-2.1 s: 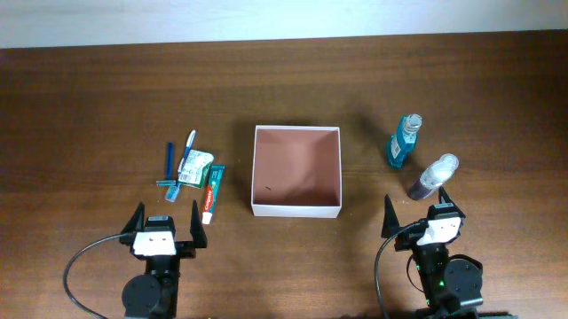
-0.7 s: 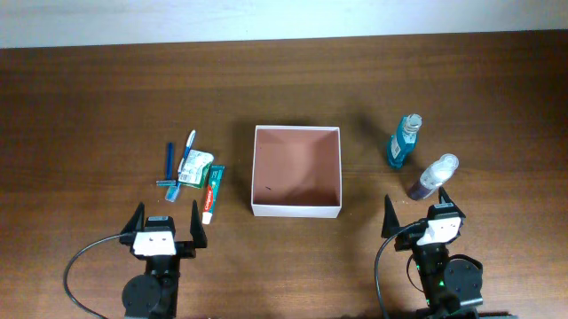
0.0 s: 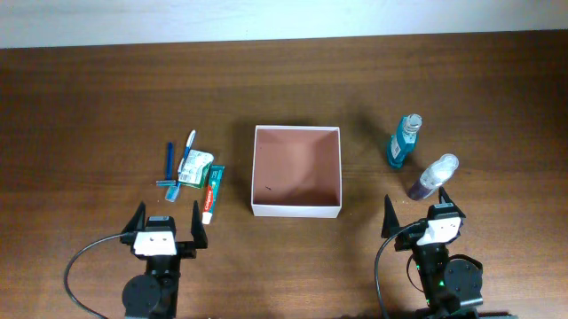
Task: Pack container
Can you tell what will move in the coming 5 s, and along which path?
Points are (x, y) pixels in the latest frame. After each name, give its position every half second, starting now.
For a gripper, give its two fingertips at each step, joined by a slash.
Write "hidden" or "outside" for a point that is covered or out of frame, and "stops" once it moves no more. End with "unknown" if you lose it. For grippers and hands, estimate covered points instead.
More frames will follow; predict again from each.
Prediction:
robot's left gripper: (146, 203)/(195, 202) (168, 204)/(214, 214) (174, 183)/(218, 190) (180, 189)/(221, 193) (182, 186)/(224, 190) (191, 182)/(217, 184) (201, 198)/(216, 199) (202, 193)/(215, 194) (202, 191)/(215, 192) (204, 199)/(217, 200) (208, 199)/(212, 200)

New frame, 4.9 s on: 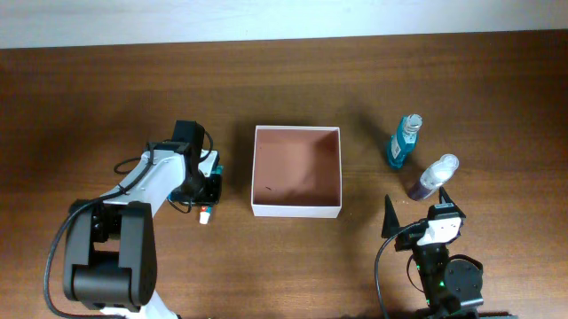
Colgate toothpaste tube: (211, 193) (211, 196) (240, 176) (269, 156) (280, 152) (279, 159) (278, 163) (276, 166) (282, 170) (296, 176) (302, 178)
robot's left gripper: (206, 199)/(214, 200) (208, 203)/(211, 203) (227, 144)/(230, 145) (274, 151)/(277, 151) (272, 158)/(275, 158) (271, 164)/(274, 164) (268, 168)/(271, 168) (268, 171)/(271, 171) (264, 173)/(273, 173) (263, 156)/(272, 158) (180, 141)/(215, 140)

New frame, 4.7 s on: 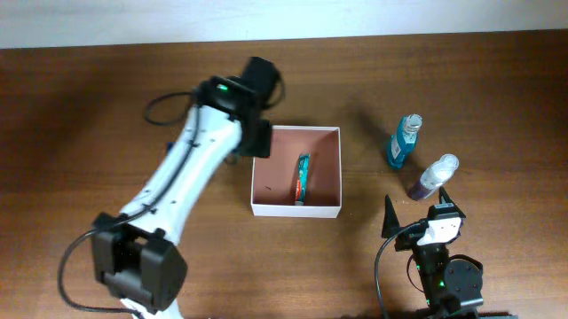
green and white packet: hidden hidden (194, 168) (194, 168) (197, 169) (200, 170) (204, 171) (207, 171) stops
robot's left gripper: (228, 145)/(260, 149) (178, 150)/(211, 150) (185, 156)/(216, 157) (186, 156)/(217, 157) (187, 168)/(211, 167) (189, 161)/(212, 160) (197, 161)/(222, 161) (199, 159)/(224, 159) (201, 166)/(225, 165) (203, 167)/(224, 166) (204, 169)/(221, 168)

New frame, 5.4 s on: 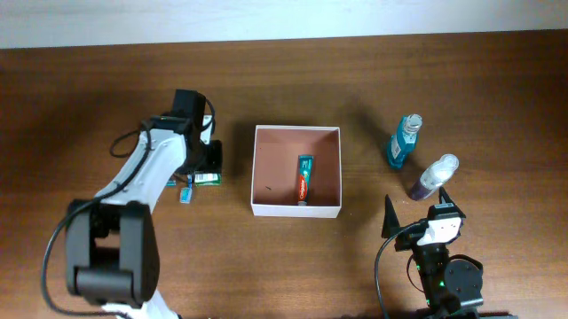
green and white packet: (208, 167) (237, 144) (280, 162) (279, 167) (274, 170) stops
robot's left gripper: (201, 164)/(218, 163) (231, 143)/(251, 143) (270, 158)/(289, 160) (268, 163)/(286, 164) (266, 164)/(287, 166) (267, 144)/(291, 148) (199, 132)/(230, 135) (180, 159)/(208, 159) (185, 168)/(211, 168) (180, 170)/(203, 168) (184, 167)/(199, 166)

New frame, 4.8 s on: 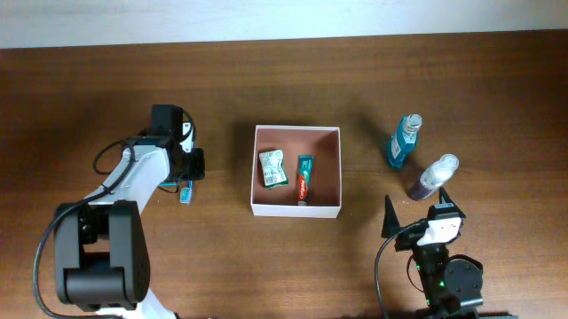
blue and white toothbrush: (188, 167) (188, 167) (189, 167) (190, 167) (209, 166) (240, 163) (271, 159) (279, 161) (274, 165) (269, 167) (261, 169)
robot's left gripper: (184, 168)/(199, 167) (185, 169)/(200, 168) (185, 168)/(199, 167) (190, 168)/(192, 168) (192, 156)/(195, 156) (240, 142)/(243, 142) (275, 155)/(278, 155) (275, 162)/(278, 162) (271, 168)/(274, 168) (268, 169)/(271, 169) (270, 160)/(283, 160)

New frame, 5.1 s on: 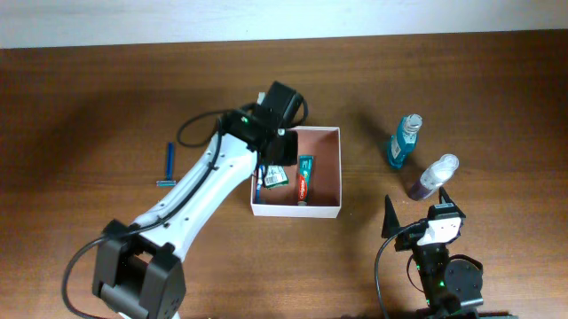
blue disposable razor: (168, 167) (168, 167) (168, 167) (168, 167) (170, 166) (177, 165) (176, 166) (206, 136) (266, 144) (274, 163) (272, 168)
robot's left gripper: (272, 150)/(285, 151) (197, 142)/(225, 143) (163, 153)/(194, 150) (167, 164)/(196, 164) (165, 168)/(193, 170) (175, 165)/(183, 166) (176, 166)/(178, 166) (205, 139)/(207, 139) (267, 147)/(269, 147) (275, 165)/(277, 165) (268, 170)/(274, 170)

